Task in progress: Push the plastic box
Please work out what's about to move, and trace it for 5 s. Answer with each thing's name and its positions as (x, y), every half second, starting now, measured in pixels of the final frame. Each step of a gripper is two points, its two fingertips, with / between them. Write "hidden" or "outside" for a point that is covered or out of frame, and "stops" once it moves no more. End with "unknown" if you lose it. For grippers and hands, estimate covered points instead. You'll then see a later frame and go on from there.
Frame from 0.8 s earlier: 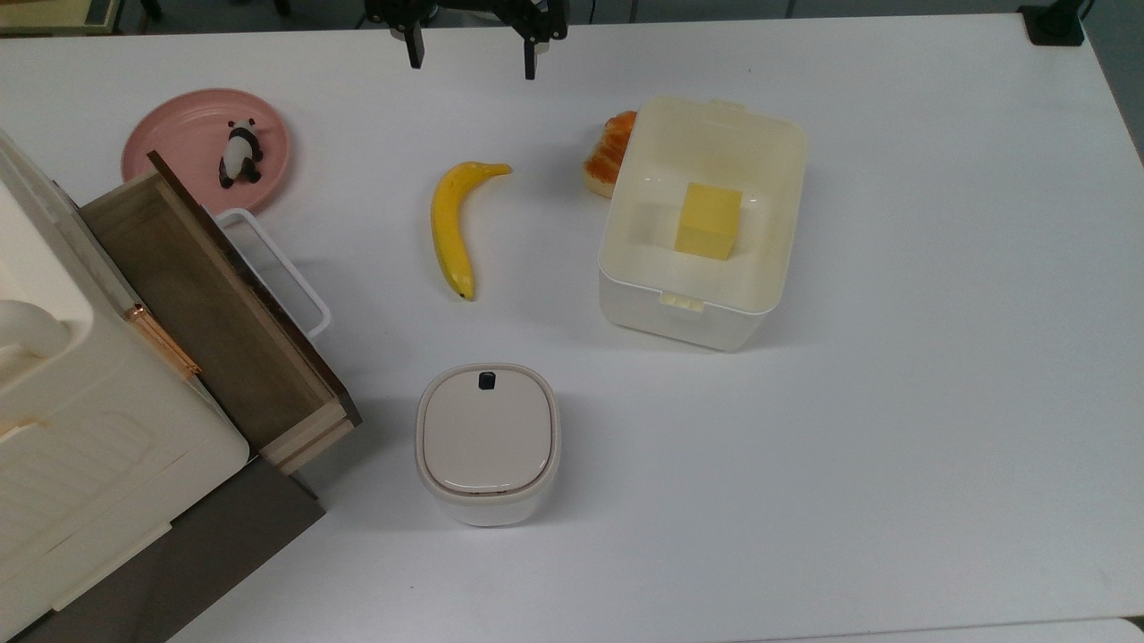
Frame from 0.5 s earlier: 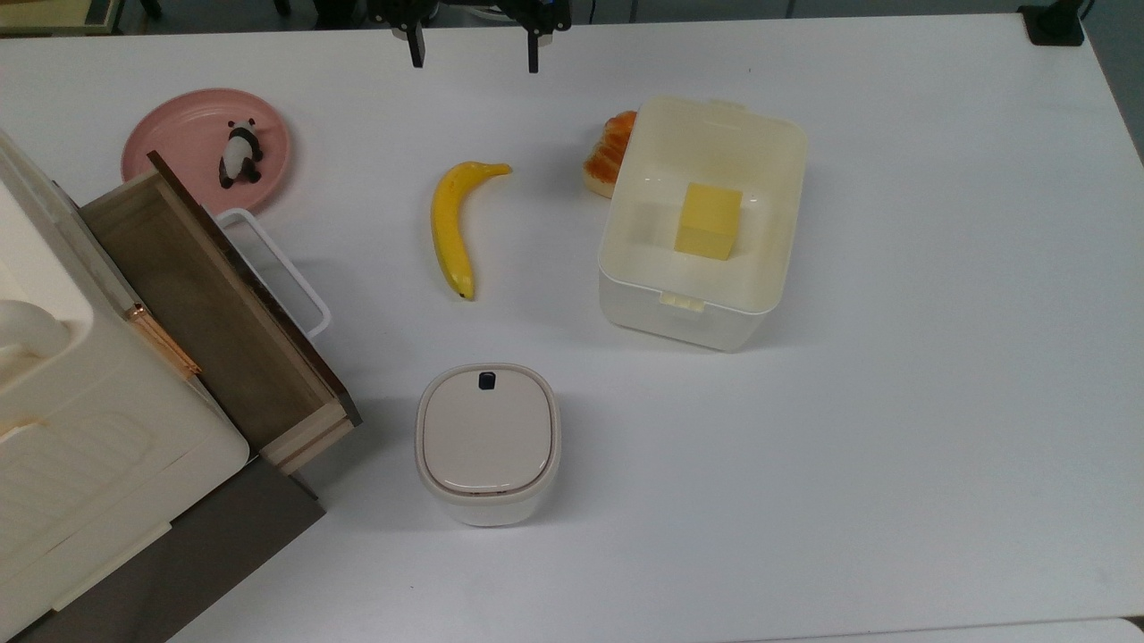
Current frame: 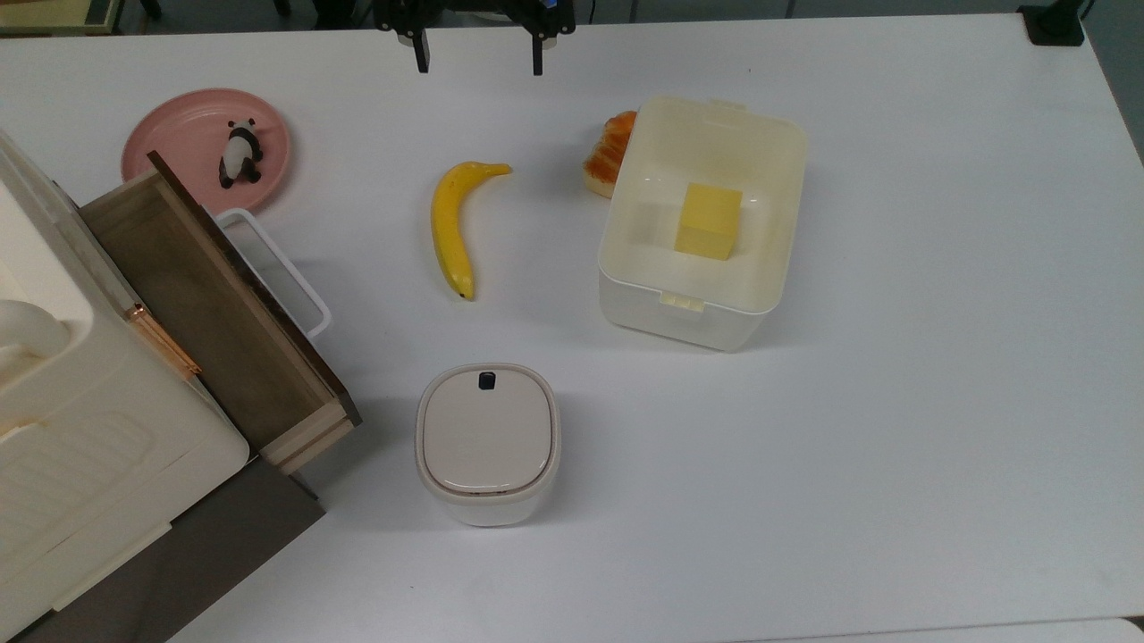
gripper: (430, 64)/(532, 67) (430, 64)/(533, 67) (430, 64)/(533, 67) (432, 64)/(535, 67) (436, 65)/(539, 68) (465, 86)/(560, 68) (498, 123)/(566, 77) (526, 166)/(570, 106) (537, 187)/(569, 123) (555, 201)/(583, 136) (593, 200)/(619, 137)

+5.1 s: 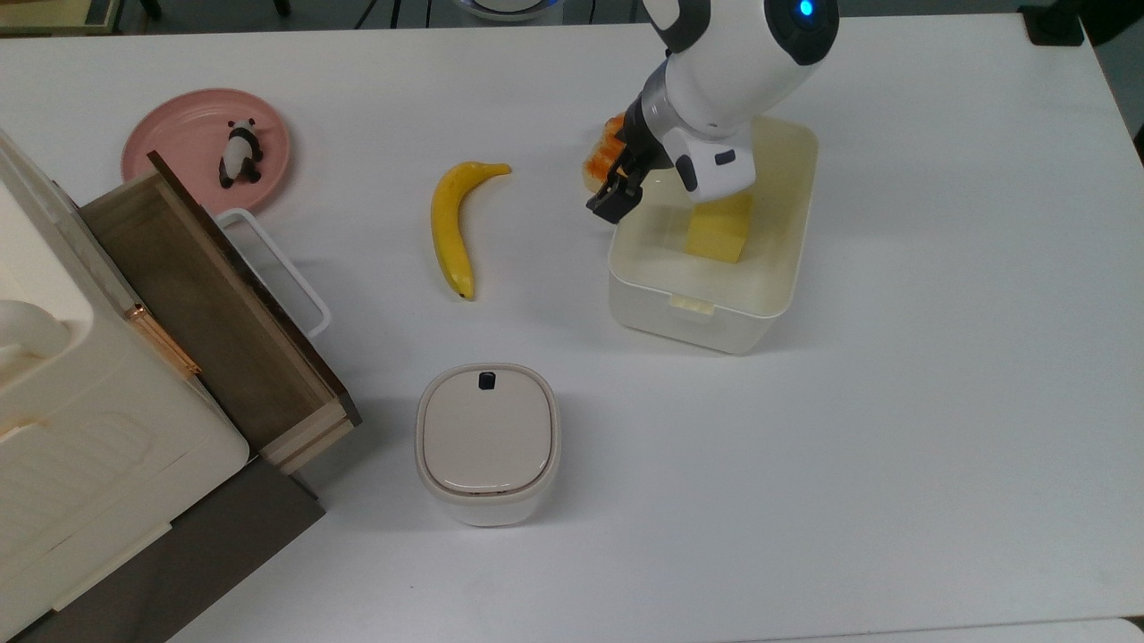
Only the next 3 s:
translucent plastic box: (713, 230) (746, 241) (776, 246) (792, 246) stops
yellow cube: (719, 225) (748, 235) (775, 240) (788, 239) stops
gripper: (597, 205)/(623, 142) (626, 227)/(648, 163) (664, 238)/(679, 175) (675, 245)/(688, 183) (557, 184)/(600, 129) (411, 102)/(494, 68) (436, 85)/(537, 86)

